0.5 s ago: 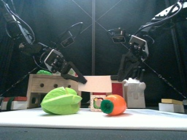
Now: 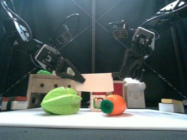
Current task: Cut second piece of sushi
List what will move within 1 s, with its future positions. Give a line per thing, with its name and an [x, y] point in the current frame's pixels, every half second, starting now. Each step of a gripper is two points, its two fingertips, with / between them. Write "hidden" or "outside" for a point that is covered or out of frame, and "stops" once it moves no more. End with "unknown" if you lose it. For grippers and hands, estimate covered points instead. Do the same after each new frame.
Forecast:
wooden toy cleaver: [98, 82] [98, 86] [98, 90]
orange toy carrot: [114, 105] [114, 105] [118, 105]
left gripper: [84, 81]/[84, 80] [84, 86]/[84, 84] [83, 90]/[84, 89]
right gripper: [121, 78]/[123, 78] [122, 81]/[124, 80] [122, 85]/[124, 84]

